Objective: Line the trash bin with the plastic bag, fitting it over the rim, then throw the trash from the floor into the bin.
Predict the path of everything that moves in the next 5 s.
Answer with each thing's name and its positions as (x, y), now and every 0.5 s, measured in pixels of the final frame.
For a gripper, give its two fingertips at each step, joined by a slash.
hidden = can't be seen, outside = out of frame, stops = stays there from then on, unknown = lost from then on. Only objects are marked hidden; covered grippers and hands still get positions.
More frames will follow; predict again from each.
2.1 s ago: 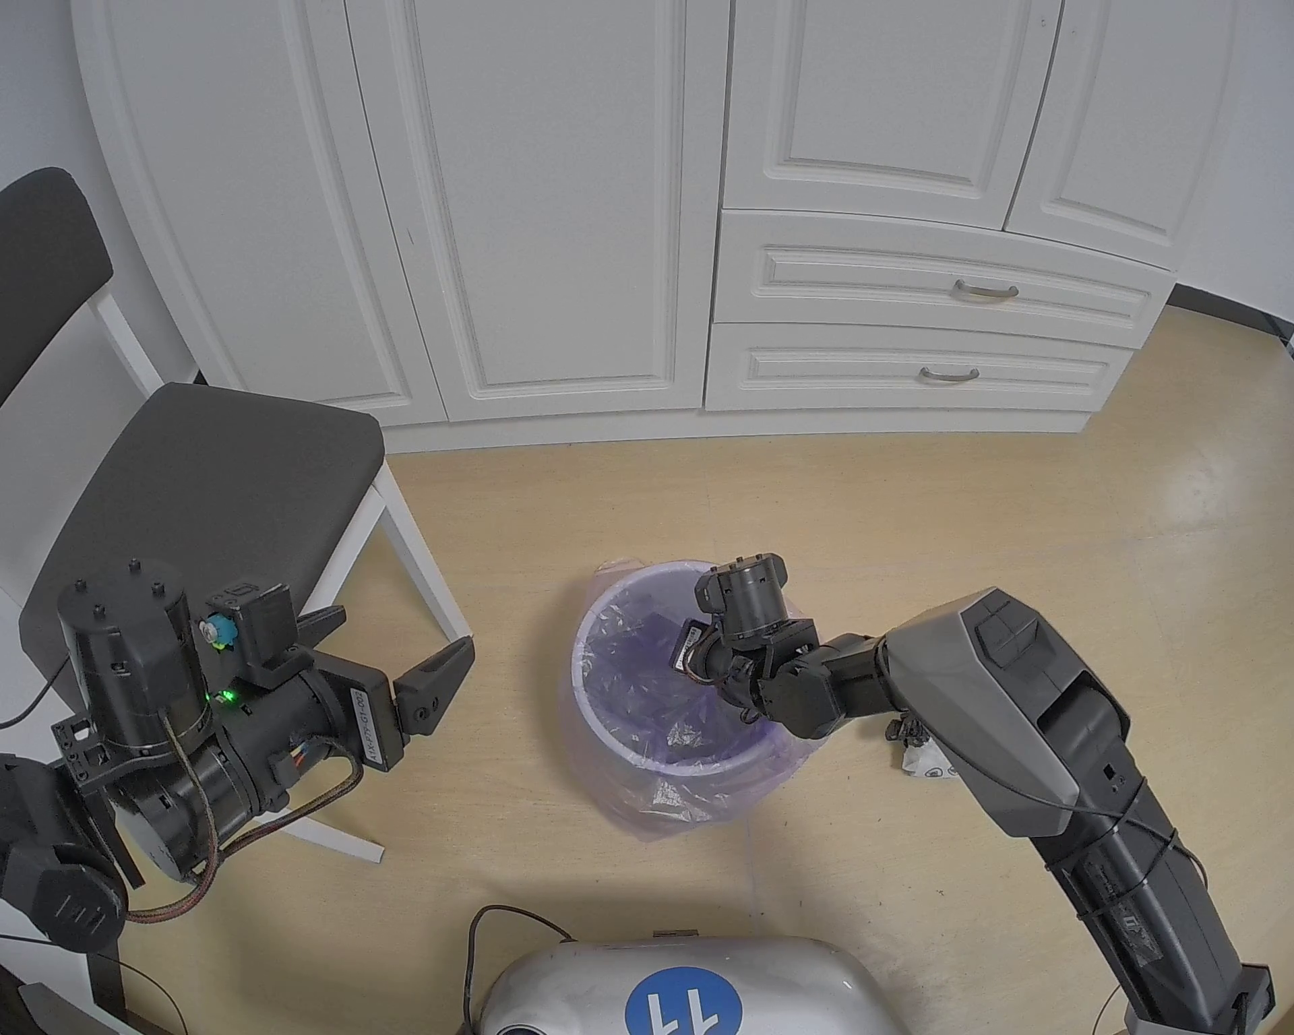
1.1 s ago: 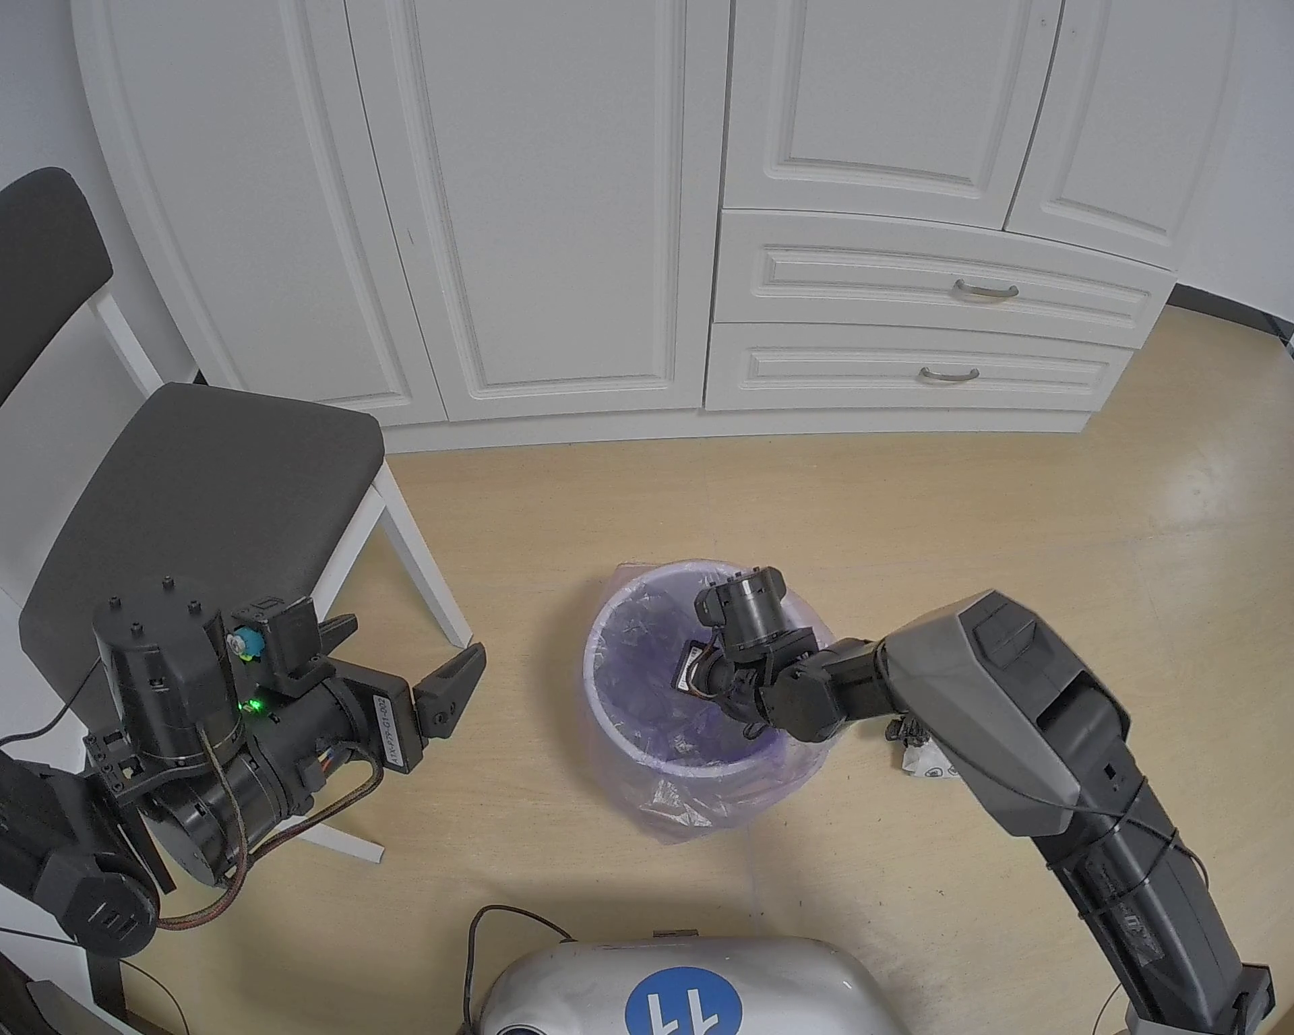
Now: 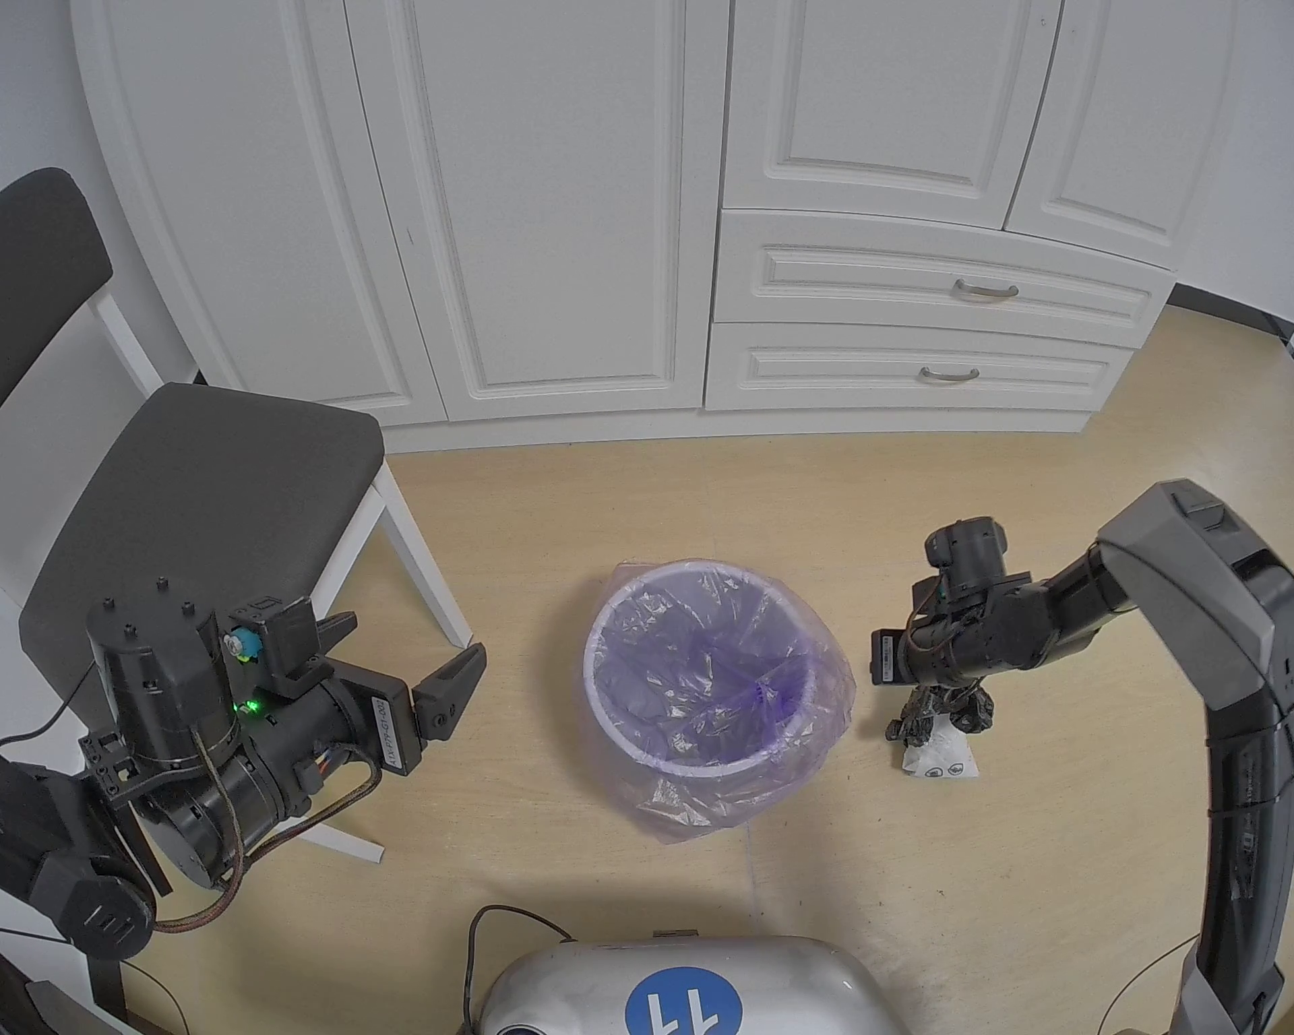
robot's left gripper: (356, 629)/(478, 660) (355, 623)/(477, 652) (354, 623)/(476, 652) (354, 615)/(476, 643) (354, 619)/(476, 648) (358, 626)/(480, 655) (328, 597)/(449, 624) (198, 509)/(310, 520) (53, 421)/(147, 397) (49, 420)/(143, 396) (55, 431)/(149, 410)
robot's right gripper: (873, 669)/(876, 669) (832, 686)/(836, 687) (812, 673)/(815, 674) (802, 669)/(805, 671) (827, 690)/(830, 692) (913, 633)/(918, 637) (975, 551)/(1042, 569) (1013, 595)/(1090, 588) (1006, 610)/(1083, 603) (991, 624)/(1063, 622) (973, 668)/(1041, 665)

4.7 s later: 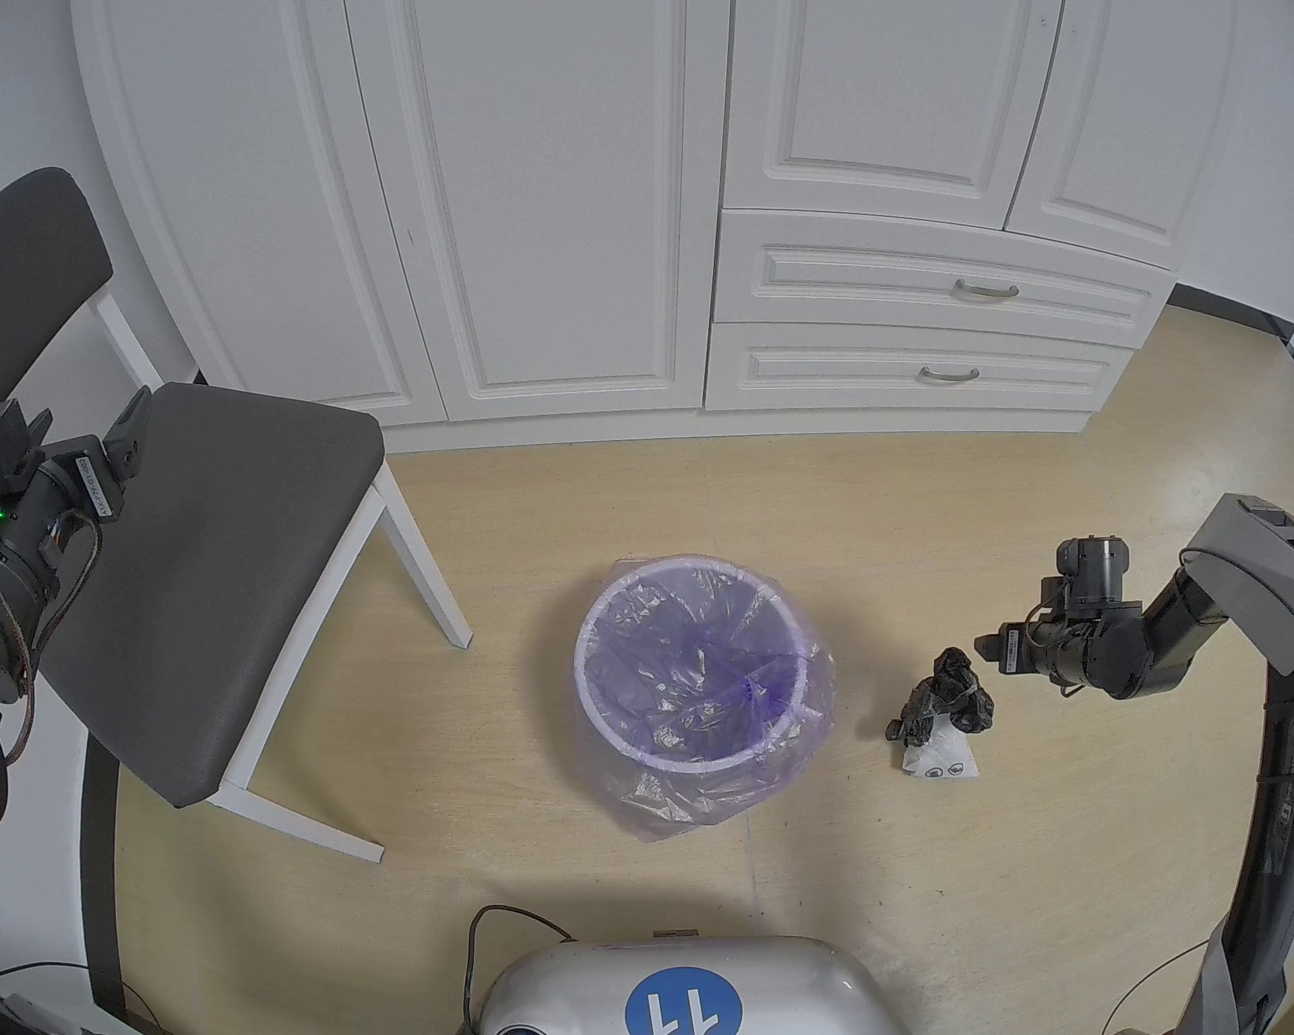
crumpled black and white plastic trash: (942, 718) (942, 718) (942, 718) (942, 718) (940, 718) (934, 730) (946, 722) (949, 697) (951, 672) (951, 644) (966, 581)
robot's left gripper: (51, 425)/(145, 403) (58, 433)/(153, 413) (75, 442)/(170, 425) (88, 437)/(184, 422) (105, 449)/(201, 438) (110, 449)/(207, 438) (113, 461)/(210, 452) (111, 448)/(210, 438) (121, 429)/(223, 419) (144, 426)/(250, 421) (145, 418)/(252, 414)
robot's right gripper: (982, 643)/(1052, 640) (956, 693)/(1022, 698) (945, 700)/(1009, 711) (934, 693)/(996, 705) (914, 692)/(975, 704) (918, 732)/(950, 738) (946, 722)/(950, 723) (939, 680)/(942, 683) (952, 653)/(955, 656) (944, 650)/(947, 653) (958, 604)/(960, 607)

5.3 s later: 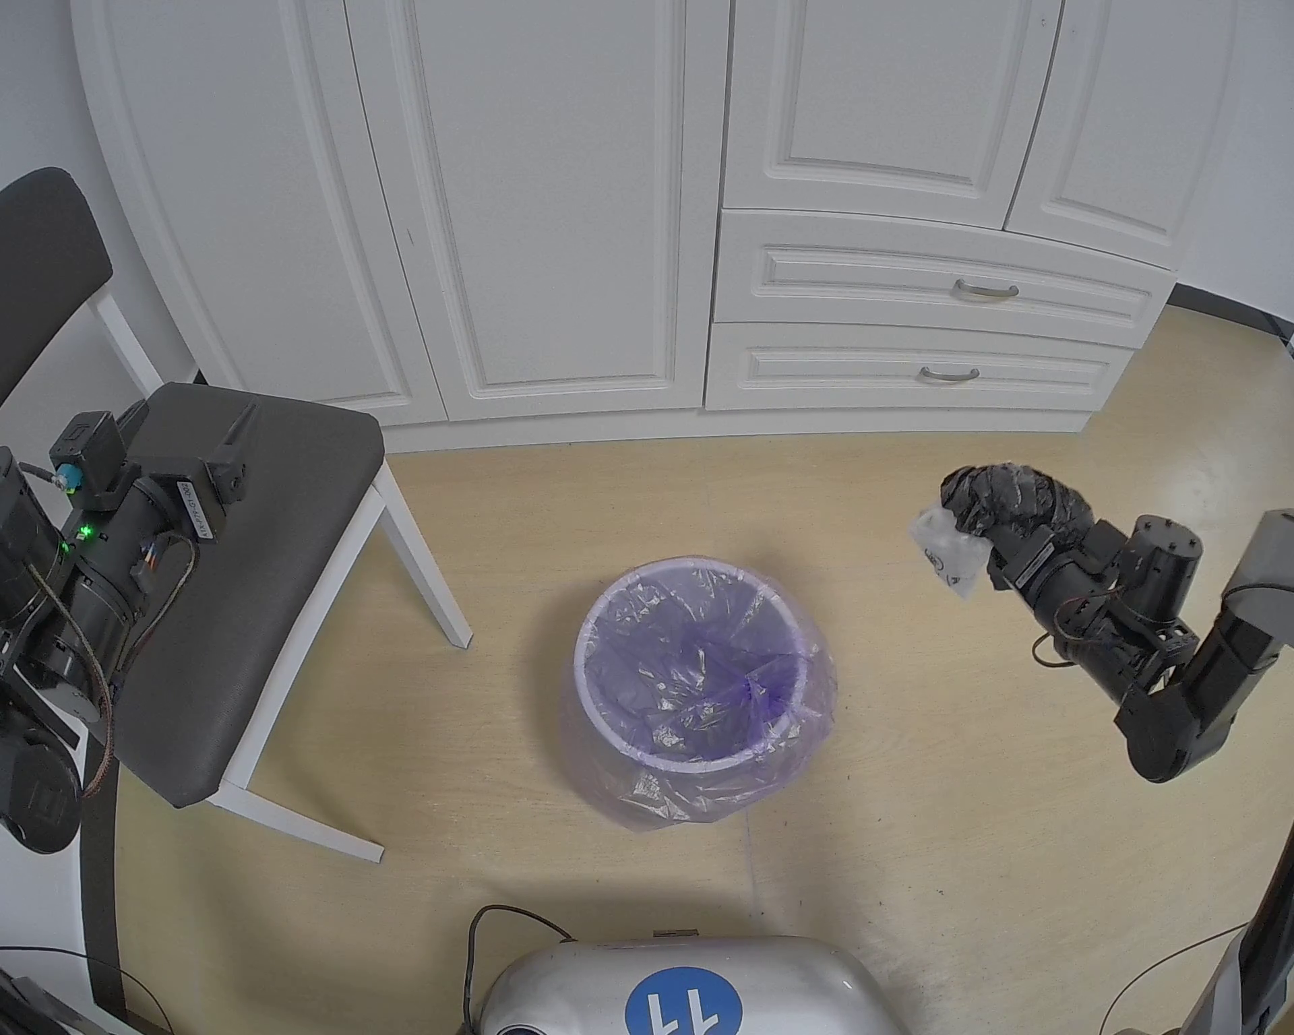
crumpled black and white plastic trash: (991, 515) (981, 497) (918, 479) (851, 416) (799, 429) (759, 511) (720, 592) (709, 638) (707, 668) (705, 691) (701, 690)
robot's left gripper: (148, 416)/(256, 414) (139, 407)/(248, 404) (129, 396)/(237, 390) (125, 395)/(234, 389) (117, 396)/(224, 390) (125, 406)/(231, 403) (126, 409)/(232, 406) (111, 403)/(217, 397) stops
robot's right gripper: (990, 531)/(992, 535) (974, 513)/(977, 516) (889, 507)/(894, 510) (851, 428)/(857, 432) (752, 430)/(758, 434) (706, 510)/(711, 514) (710, 592)/(716, 595) (696, 645)/(702, 648) (698, 677)/(704, 679) (697, 697)/(703, 699) (693, 689)/(698, 691)

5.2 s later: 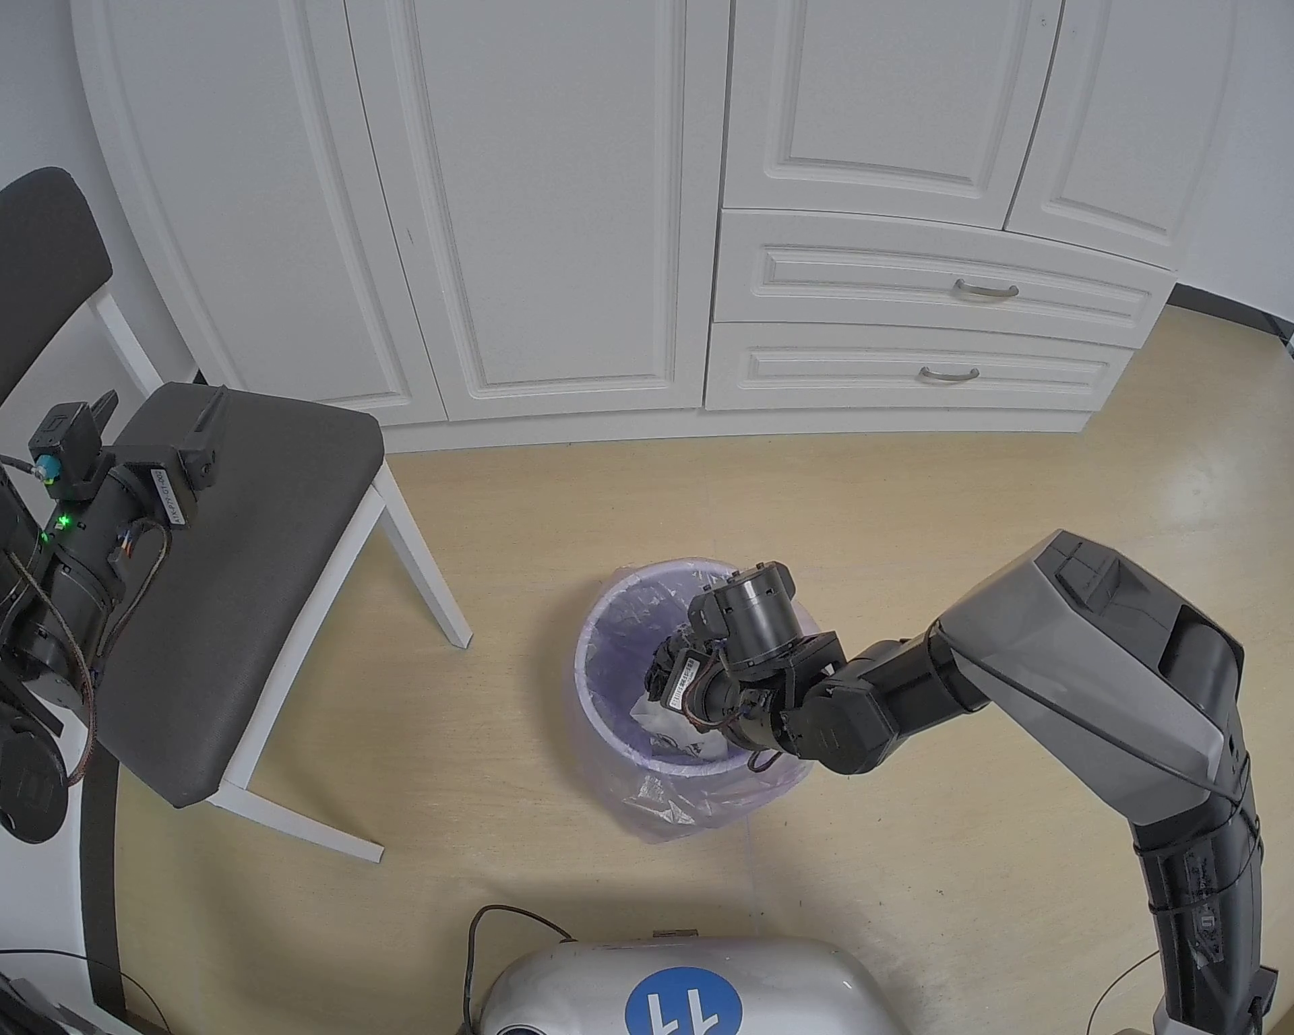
crumpled black and white plastic trash: (700, 689) (695, 665) stops
robot's left gripper: (116, 406)/(222, 402) (121, 412)/(227, 409) (126, 418)/(231, 417) (127, 415)/(233, 413) (127, 415)/(233, 413) (129, 417)/(236, 419) stops
robot's right gripper: (693, 691)/(698, 694) (682, 665)/(687, 667) (689, 690)/(694, 691) (691, 684)/(696, 686) (689, 690)/(694, 692) (685, 699)/(690, 700) (683, 705)/(688, 707) (643, 695)/(722, 721) (638, 695)/(724, 722) (640, 656)/(729, 687) (676, 626)/(772, 648)

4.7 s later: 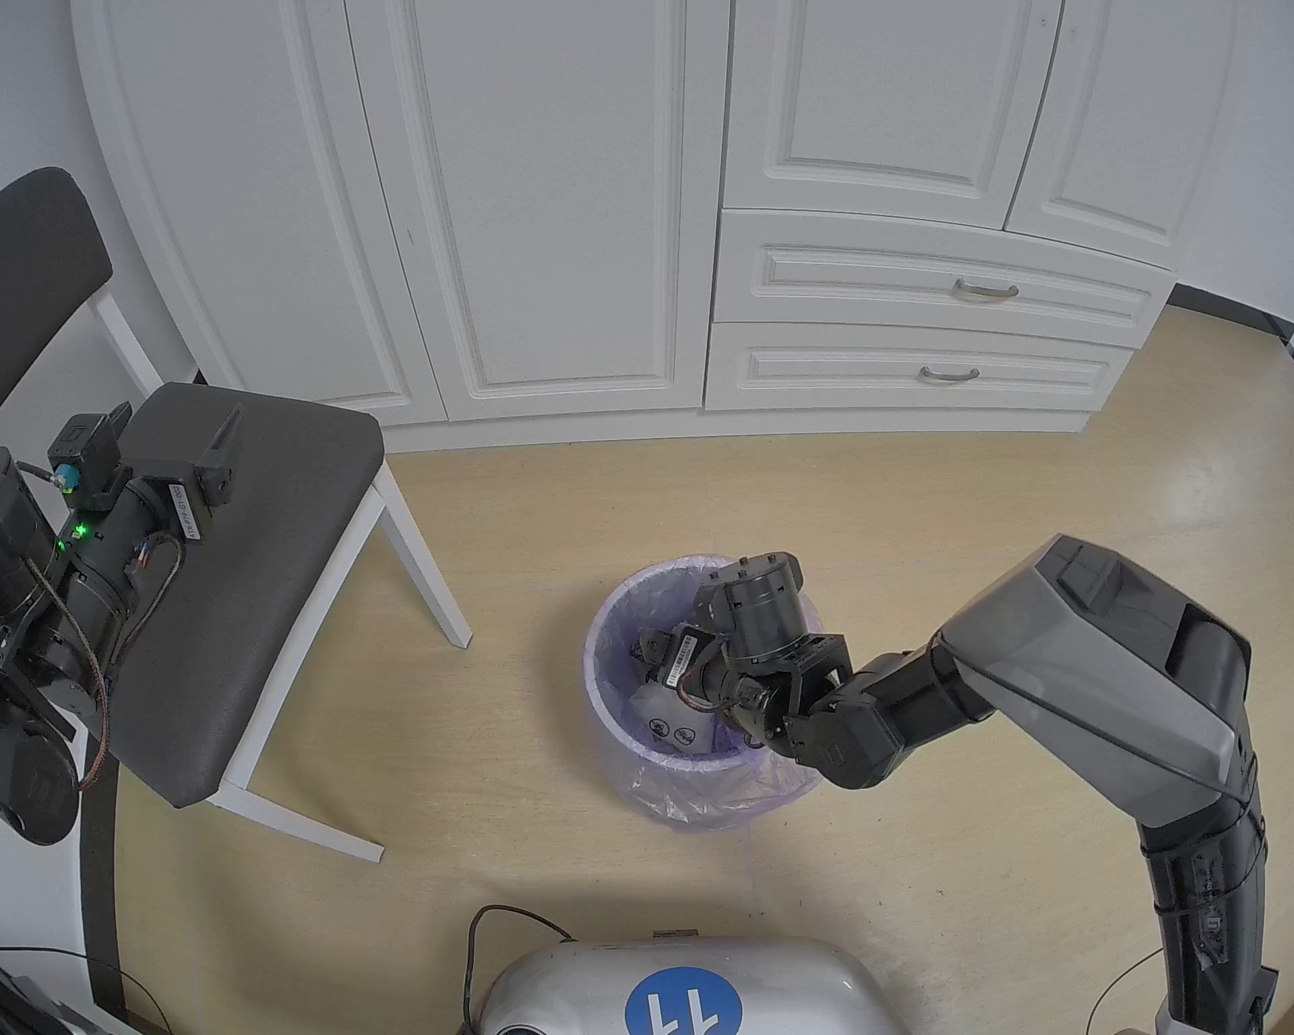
robot's left gripper: (131, 418)/(238, 420) (124, 430)/(231, 433) (90, 431)/(199, 433) (30, 429)/(135, 426) outside/(74, 513) outside outside outside outside outside/(79, 862) (2, 850)/(90, 873)
robot's right gripper: (649, 637)/(740, 667) (732, 598)/(831, 617) (941, 548)/(1030, 560) (1149, 459)/(1214, 484) outside outside outside outside outside outside outside

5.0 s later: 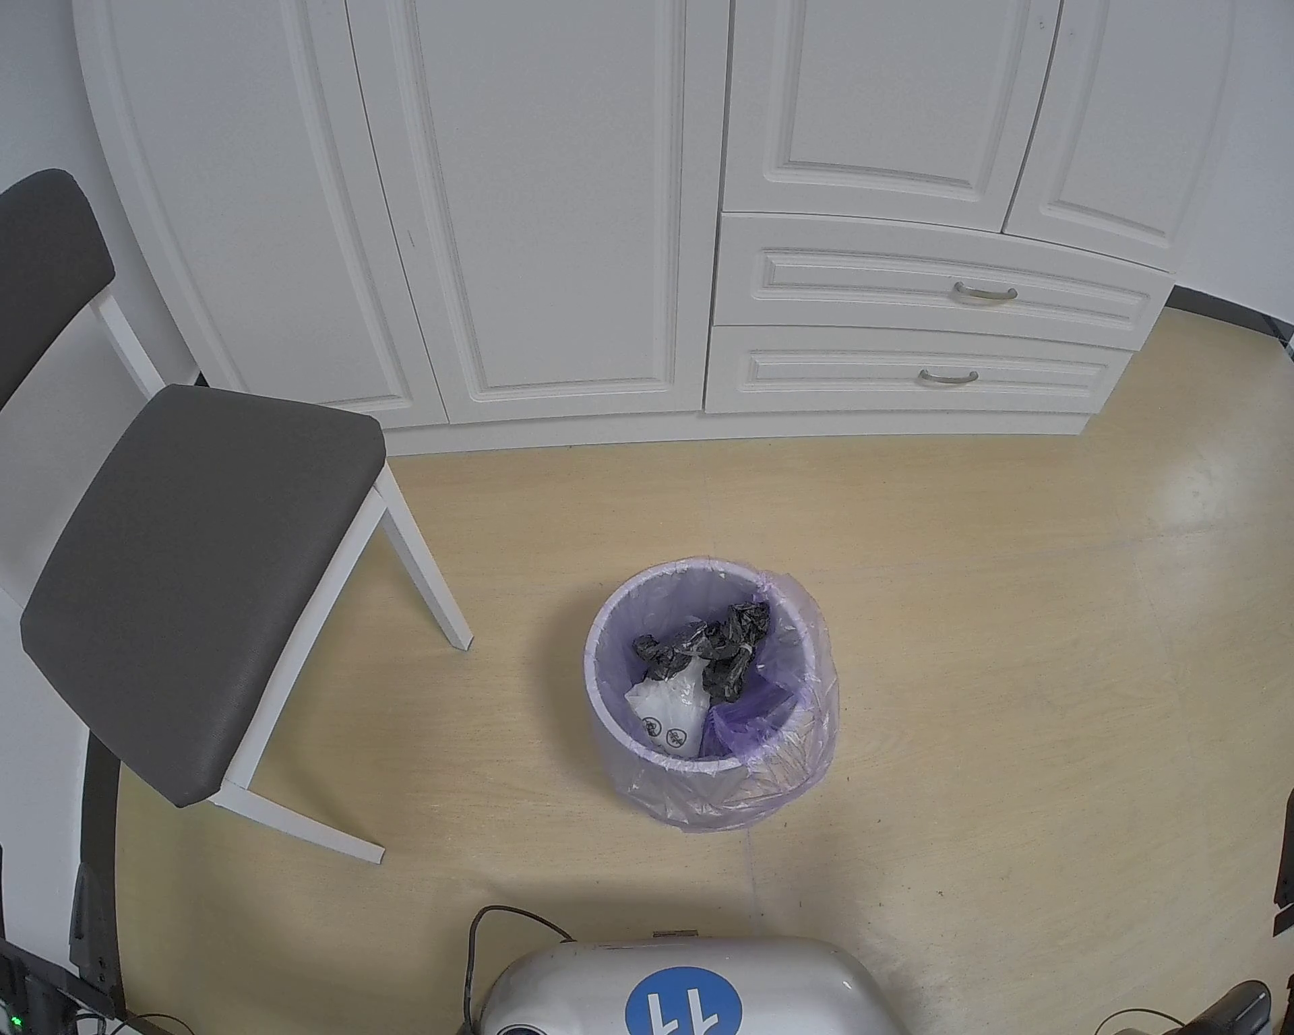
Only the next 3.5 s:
robot's left gripper: (2, 850)/(90, 873) outside/(82, 870) (26, 855)/(114, 888) (33, 855)/(125, 896) (35, 855)/(133, 903) (24, 867)/(116, 898) (41, 871)/(129, 903) (16, 847)/(114, 889)
robot's right gripper: outside (1259, 828)/outside (1208, 877)/(1279, 823) (1203, 881)/(1273, 836) stops

